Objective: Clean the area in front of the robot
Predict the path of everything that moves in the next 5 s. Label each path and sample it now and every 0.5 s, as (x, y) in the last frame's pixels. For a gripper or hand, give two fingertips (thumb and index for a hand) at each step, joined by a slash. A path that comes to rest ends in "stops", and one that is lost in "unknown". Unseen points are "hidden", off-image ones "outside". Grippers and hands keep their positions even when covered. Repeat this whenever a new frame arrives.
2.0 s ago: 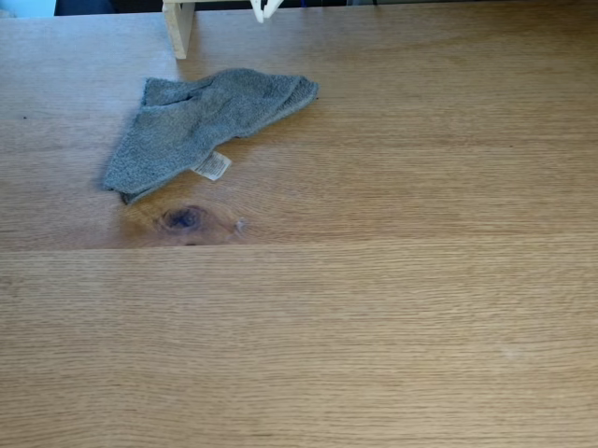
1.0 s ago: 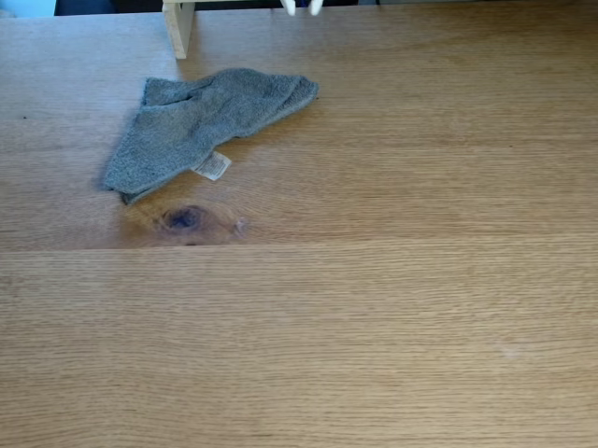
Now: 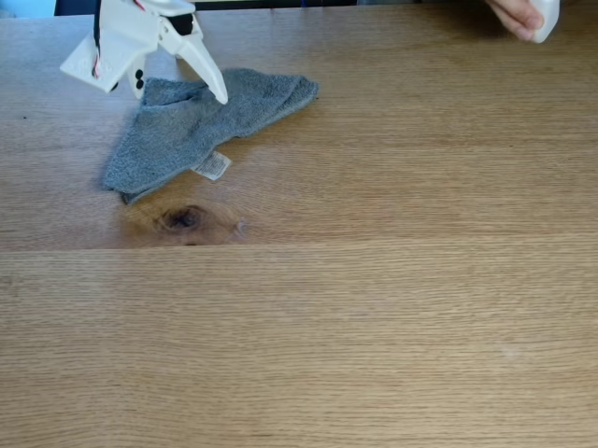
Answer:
gray cloth with white tag: (198, 125) (198, 125) (193, 131) (188, 137) (253, 141) (335, 145) (361, 158) (302, 186) (238, 249) (220, 235) (313, 185)
white robot gripper: (140, 97)/(224, 103) (155, 108)/(230, 119) (161, 115)/(207, 123) (167, 122)/(184, 127) (232, 122)/(249, 123) (312, 120)/(335, 116) (336, 136)/(363, 132) (277, 176)/(303, 181) (211, 238)/(235, 254) (187, 231)/(213, 243) (286, 171)/(311, 176)
human hand: (536, 22)/(527, 36) (540, 54)/(536, 70) outside outside outside outside outside outside (569, 182)/(592, 193) outside outside

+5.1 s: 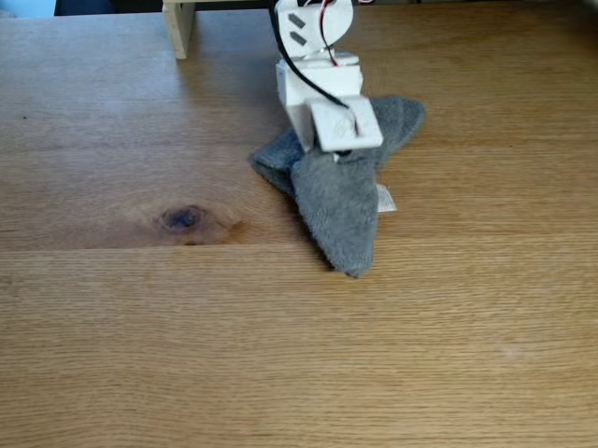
gray cloth with white tag: (336, 175) (292, 190) (247, 206) (203, 221) (210, 146) (130, 103) (116, 102) (121, 111) (126, 119) stops
white robot gripper: (311, 157)/(336, 161) (263, 177)/(289, 183) (216, 197)/(242, 205) (168, 217)/(194, 227) (175, 134)/(200, 141) (100, 79)/(121, 87) (119, 66)/(134, 72) (195, 46)/(207, 46) (272, 25)/(279, 21) (282, 24)/(289, 19) (293, 23)/(299, 18)

